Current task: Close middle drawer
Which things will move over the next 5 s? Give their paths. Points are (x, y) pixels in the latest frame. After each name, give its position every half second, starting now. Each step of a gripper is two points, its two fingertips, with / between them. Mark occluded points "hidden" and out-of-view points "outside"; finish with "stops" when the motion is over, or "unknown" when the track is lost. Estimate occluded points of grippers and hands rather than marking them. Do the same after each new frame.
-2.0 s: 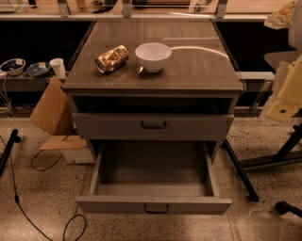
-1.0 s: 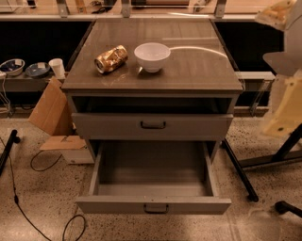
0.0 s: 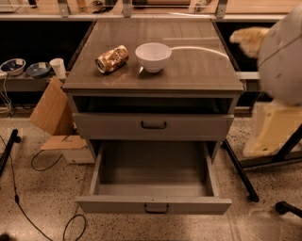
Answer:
robot gripper: (231, 39)/(245, 153) (198, 88)/(227, 174) (182, 123)/(213, 187) (186, 141)/(215, 196) (194, 156)/(218, 205) (205, 171)/(223, 212) (213, 185)/(220, 210) (213, 203)/(217, 212) (211, 211)/(215, 219) (210, 215)/(215, 223) (207, 212)/(211, 222)

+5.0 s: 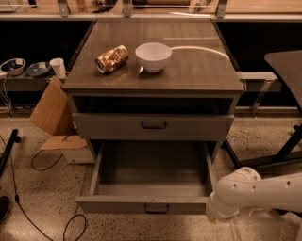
robot gripper: (207, 212)/(211, 222) (199, 202)/(203, 211) (190, 188)/(194, 197) (193, 185)/(197, 194) (202, 186)/(206, 195) (212, 187)/(216, 196) (222, 189)/(226, 197) (231, 188)/(235, 195) (236, 193)/(240, 201) (236, 201)/(240, 209) (228, 209)/(233, 218)

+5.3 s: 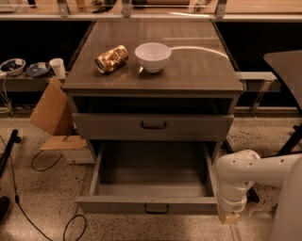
robot gripper: (223, 214)/(228, 223) (212, 212)/(216, 221) (202, 210)/(206, 219) (195, 199)/(199, 208) (189, 189)/(192, 197) (185, 182)/(189, 190) (193, 183)/(197, 191) (202, 187)/(206, 195) (209, 193)/(212, 200) (210, 199)/(214, 207) (209, 204)/(213, 211)

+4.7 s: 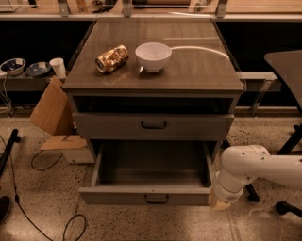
gray drawer with black handle: (154, 171) (154, 171) (154, 171) (154, 171) (154, 171) (154, 171) (153, 169) (153, 166) (153, 162) (153, 159) (153, 156)
robot gripper: (210, 201)/(214, 209) (208, 205)/(212, 213) (202, 208)/(206, 216) (202, 208)/(205, 216) (201, 209)/(204, 216) (200, 205)/(203, 211) (200, 202)/(203, 209) (199, 195)/(202, 202) (196, 186)/(200, 193) (192, 181)/(195, 187) (188, 177)/(191, 183)

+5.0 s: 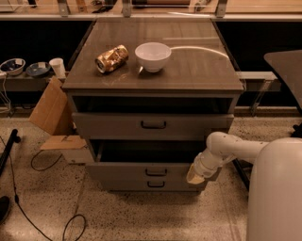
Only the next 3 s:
gray drawer with black handle: (153, 156) (153, 155) (153, 155) (153, 155) (153, 153) (153, 149) (153, 147)
robot gripper: (188, 177)/(191, 183) (188, 176)/(191, 181) (188, 175)/(192, 179) (187, 172)/(191, 177) (186, 169)/(189, 173) (185, 163)/(189, 167) (184, 158)/(187, 162)

